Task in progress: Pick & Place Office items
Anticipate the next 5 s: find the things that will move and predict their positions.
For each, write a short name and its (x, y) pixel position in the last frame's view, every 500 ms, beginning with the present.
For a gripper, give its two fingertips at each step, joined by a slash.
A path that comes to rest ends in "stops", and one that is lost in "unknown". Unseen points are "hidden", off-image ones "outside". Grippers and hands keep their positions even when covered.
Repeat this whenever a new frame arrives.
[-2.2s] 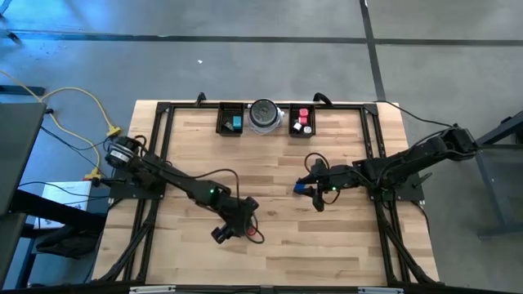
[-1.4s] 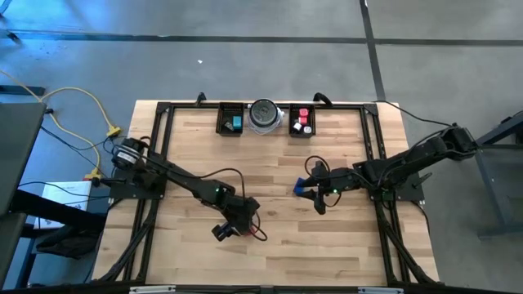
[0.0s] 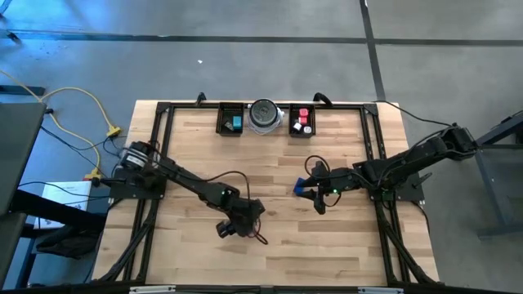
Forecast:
red rectangular ink bottle: (252, 228) hidden hidden (262, 188) (267, 180) (269, 177) (270, 174) (269, 172) (270, 171) (275, 170) (281, 168)
robot's left gripper: (255, 225)/(243, 233) (256, 224)/(246, 231) (259, 213)/(251, 220) (268, 183)/(263, 191) (274, 173)/(271, 181) (278, 170)/(275, 177) (279, 170)/(276, 177) (280, 169)/(278, 178) (270, 163)/(272, 173) (250, 147)/(257, 158) (249, 129)/(260, 140)
robot's right gripper: (296, 194)/(297, 187) (297, 198)/(298, 191) (297, 197)/(298, 190) (288, 192)/(289, 185) (275, 184)/(275, 178) (274, 177)/(274, 171) (272, 176)/(273, 172) (272, 177)/(272, 173) (273, 177)/(273, 172) (282, 173)/(282, 168) (288, 177)/(288, 172)

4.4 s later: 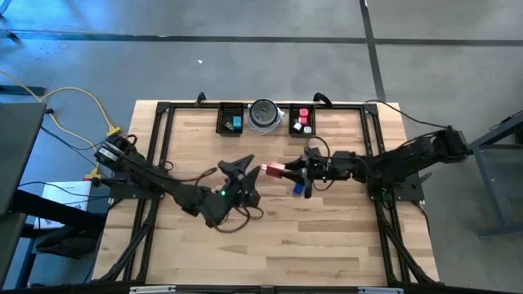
red rectangular ink bottle: (274, 170) (279, 169) (285, 167) (284, 166) (273, 165) (266, 167) (262, 169) stops
robot's left gripper: (254, 155)/(260, 165) (243, 124)/(253, 134) (239, 140)/(249, 155) (243, 159)/(242, 175) (248, 157)/(246, 173) (256, 162)/(253, 179) (254, 163)/(250, 181) (256, 163)/(251, 180) (254, 161)/(250, 178) (261, 163)/(257, 181) (262, 163)/(257, 181)
robot's right gripper: (279, 172)/(279, 168) (288, 176)/(288, 170) (298, 173)/(298, 167) (288, 171)/(289, 165) (280, 169)/(280, 162) (269, 175)/(270, 168) (269, 177)/(270, 170) stops

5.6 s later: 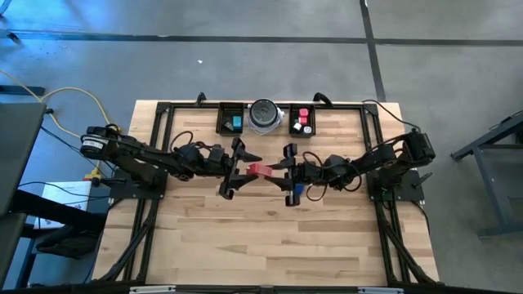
robot's left gripper: (262, 160)/(258, 176) (262, 162)/(258, 177) (260, 166)/(259, 174) (263, 172)/(262, 179) (265, 172)/(264, 179) (266, 173)/(265, 180) stops

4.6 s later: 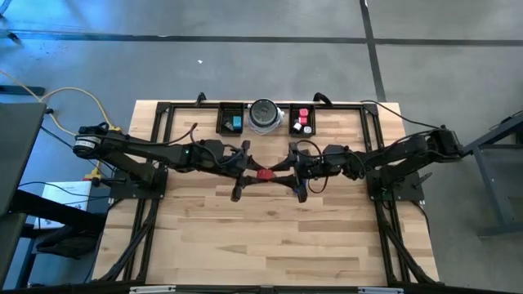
red rectangular ink bottle: (266, 175) (266, 175) (266, 175) (266, 174) (266, 174) (265, 173) (265, 172) (265, 171) (268, 171) (276, 151) (287, 131)
robot's left gripper: (270, 172)/(269, 180) (270, 172)/(269, 179) (270, 172)/(269, 179) (270, 171)/(269, 178) (270, 170)/(269, 177) (270, 169)/(269, 177) (271, 168)/(269, 179) (271, 166)/(269, 177) (263, 157)/(263, 168) (257, 168)/(256, 180) (252, 182)/(249, 193)
robot's right gripper: (268, 178)/(267, 170) (266, 180)/(265, 170) (265, 179)/(264, 171) (265, 181)/(264, 173) (265, 182)/(264, 175) (265, 180)/(264, 174) (265, 178)/(264, 172) (266, 177)/(265, 171) (268, 178)/(268, 172) (274, 157)/(275, 151) (284, 133)/(287, 128)

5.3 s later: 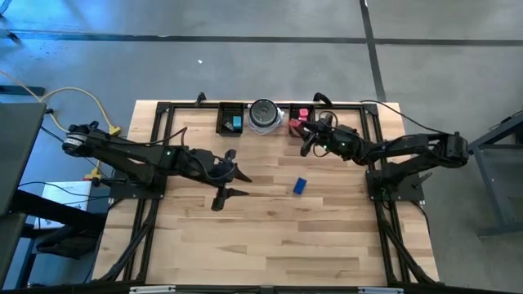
robot's left gripper: (252, 182)/(249, 193) (252, 183)/(249, 194) (251, 185)/(248, 196) (251, 185)/(248, 196) (251, 185)/(249, 196) (251, 185)/(249, 196) (252, 185)/(249, 196) (245, 174)/(243, 185) (234, 171)/(232, 183) (233, 174)/(232, 185) (232, 179)/(230, 190)
robot's right gripper: (293, 126)/(297, 122) (295, 123)/(299, 120) (297, 120)/(300, 117) (297, 117)/(301, 115) (297, 117)/(301, 115) (294, 121)/(299, 118) (291, 123)/(296, 119) (290, 140)/(291, 130) (300, 175)/(301, 165) (297, 192)/(296, 182) (296, 191)/(296, 182)

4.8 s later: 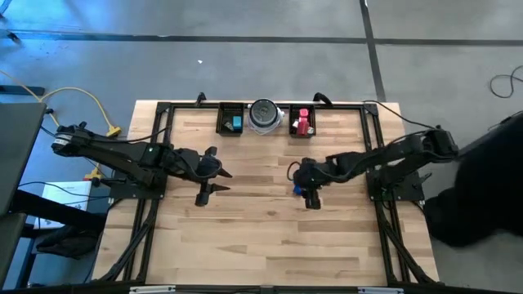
robot's right gripper: (297, 194)/(296, 185) (287, 180)/(288, 171) (275, 175)/(275, 167) (282, 171)/(287, 162) (288, 191)/(293, 176) (293, 199)/(298, 183) (296, 192)/(302, 176) (299, 189)/(305, 173) (298, 187)/(304, 172) (299, 192)/(305, 177) (299, 189)/(305, 178)

